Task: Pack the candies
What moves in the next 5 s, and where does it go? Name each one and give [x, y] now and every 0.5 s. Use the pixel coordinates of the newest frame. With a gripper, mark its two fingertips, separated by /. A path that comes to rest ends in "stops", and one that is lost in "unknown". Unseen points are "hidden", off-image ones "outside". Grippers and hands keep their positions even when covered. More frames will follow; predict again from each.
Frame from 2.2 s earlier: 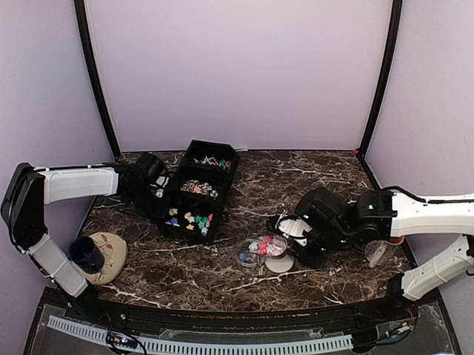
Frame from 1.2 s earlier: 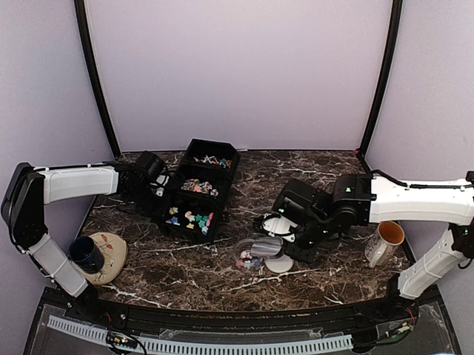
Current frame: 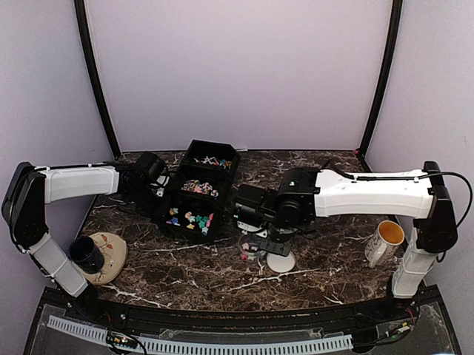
black three-compartment candy bin: [200, 192] [200, 192] [201, 192] [205, 194] [209, 194] [207, 194] [206, 198] [208, 203] [209, 207] [209, 207] [212, 204]
clear plastic jar: [250, 248] [253, 226] [256, 219] [256, 219] [256, 219] [256, 219] [256, 219] [256, 219] [256, 219] [256, 219] hidden
metal scoop: [258, 238] [254, 215] [247, 189] [227, 195] [221, 182] [222, 187] [219, 216] [208, 228] [197, 231] [196, 229] [204, 229]
robot's left gripper: [168, 217]/[169, 217] [168, 217]/[170, 217] [169, 217]/[171, 218] [175, 219]/[177, 219] [193, 223]/[194, 222] [180, 220]/[181, 220] [178, 223]/[179, 223] [176, 227]/[177, 227] [176, 229]/[178, 229] [176, 228]/[178, 228] [180, 226]/[181, 227]
robot's right gripper: [275, 240]/[277, 236] [274, 220]/[276, 216] [259, 192]/[261, 189] [235, 203]/[236, 199] [239, 165]/[241, 161] [236, 191]/[237, 188] [234, 221]/[235, 217] [225, 230]/[225, 227] [207, 236]/[208, 233] [208, 237]/[209, 235] [215, 237]/[216, 234]

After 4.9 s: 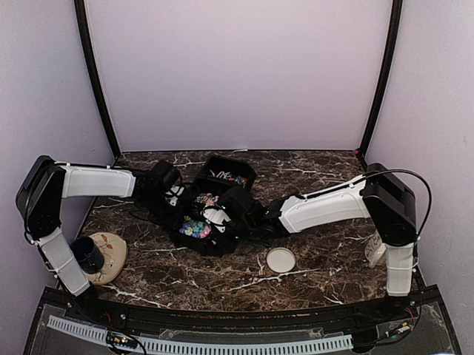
metal scoop: [203, 229] [212, 225] [222, 222] [233, 214] [244, 202] [271, 197] [277, 207] [278, 212] [279, 214] [277, 215] [275, 210]
robot's right gripper: [214, 237]/[215, 234] [225, 231]/[226, 228] [232, 227]/[234, 224] [245, 228]/[247, 225] [254, 208]/[256, 205] [280, 206]/[282, 204] [287, 214]/[289, 212] [288, 218]/[290, 215] stops

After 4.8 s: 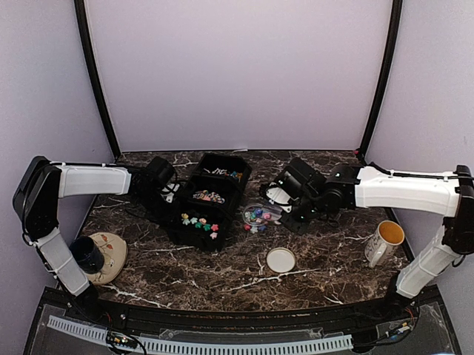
black three-compartment candy bin: [209, 201] [205, 206] [201, 211] [198, 215] [198, 216] [198, 216] [198, 216] [197, 216] [195, 220] [190, 227] [186, 233]
metal scoop: [276, 214] [275, 206] [275, 199] [275, 193] [274, 192] [272, 193] [271, 194] [270, 197] [256, 198] [234, 210] [215, 226]
robot's left gripper: [177, 225]/[179, 225] [177, 225]/[179, 225] [173, 228]/[175, 228] [164, 237]/[168, 237] [161, 225]/[173, 226] [166, 203]/[181, 204] [173, 205]/[182, 205] [178, 208]/[182, 209] [180, 209]/[182, 209] [170, 221]/[172, 221] [169, 223]/[171, 224]
robot's right gripper: [286, 219]/[288, 216] [290, 220]/[292, 217] [289, 205]/[291, 202] [286, 199]/[288, 196] [285, 199]/[287, 196] [284, 199]/[286, 196] [283, 201]/[285, 198] [282, 203]/[284, 200] [273, 207]/[275, 204] [245, 216]/[247, 213] [226, 228]/[227, 225]

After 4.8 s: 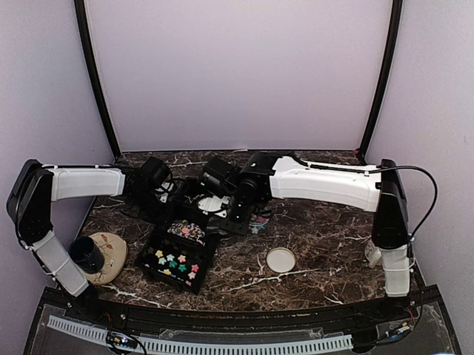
black three-compartment candy bin: [186, 233] [185, 233] [184, 233] [180, 232] [177, 229] [178, 227] [179, 225] [180, 230] stops
metal scoop: [218, 226] [207, 227] [196, 228] [192, 230] [192, 229] [193, 225] [194, 220] [208, 220] [206, 222] [200, 221] [192, 224]
robot's left gripper: [170, 224]/[171, 224] [169, 224]/[171, 224] [166, 224]/[168, 224] [161, 223]/[163, 224] [160, 218]/[162, 219] [163, 214]/[165, 215] [165, 213]/[167, 213] [165, 219]/[166, 219] [164, 220]/[165, 220] [162, 220]/[164, 220] [159, 222]/[161, 222]
robot's right gripper: [231, 226]/[232, 223] [219, 229]/[220, 226] [208, 234]/[208, 231] [198, 237]/[199, 234] [197, 235]/[199, 233] [201, 229]/[203, 227] [202, 225]/[203, 223] [216, 228]/[217, 225] [219, 223]/[220, 220] [211, 225]/[212, 222] [199, 232]/[200, 229]

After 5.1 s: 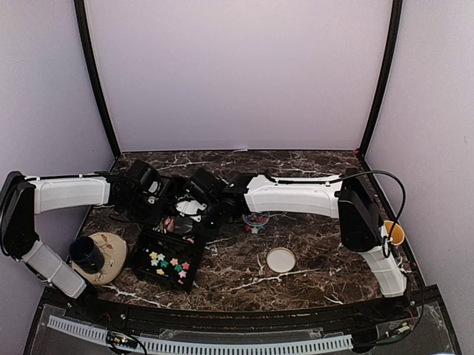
black three-compartment candy bin: [176, 231] [176, 229] [177, 226] [178, 228] [179, 229] [178, 230] [178, 231] [178, 235] [179, 244] [179, 247] [181, 240]
metal scoop: [190, 226] [188, 224] [185, 220] [191, 223] [198, 222] [208, 224] [205, 224] [202, 229] [201, 239] [202, 245] [210, 249]
robot's left gripper: [159, 221]/[161, 222] [159, 218]/[160, 218] [161, 213]/[163, 214] [162, 216]/[164, 216] [164, 217]/[165, 217] [161, 219]/[163, 220] [161, 219]/[163, 219] [163, 220]/[165, 220] [168, 226]/[169, 227] [170, 229]/[172, 230] [167, 221]/[168, 222]
robot's right gripper: [198, 233]/[200, 230] [199, 233]/[201, 231] [199, 226]/[201, 223] [204, 229]/[205, 227] [211, 228]/[212, 226] [221, 229]/[223, 226] [218, 227]/[219, 224] [215, 230]/[215, 227] [215, 241]/[215, 238] [216, 248]/[217, 245] [224, 249]/[224, 246]

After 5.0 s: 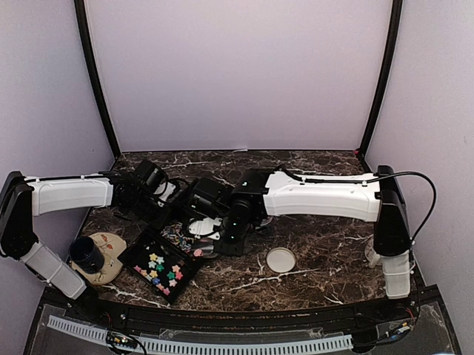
metal scoop: [210, 249] [202, 242] [196, 237] [189, 234] [189, 237] [193, 234] [197, 232] [202, 220] [224, 207] [258, 202] [274, 212]
robot's right gripper: [224, 249]/[225, 246] [215, 242]/[215, 239] [208, 241]/[209, 238] [200, 238]/[201, 235] [200, 243]/[201, 240] [203, 242]/[204, 239] [210, 237]/[211, 234] [214, 231]/[216, 228] [233, 223]/[235, 220] [276, 212]/[278, 209] [291, 217]/[293, 214]

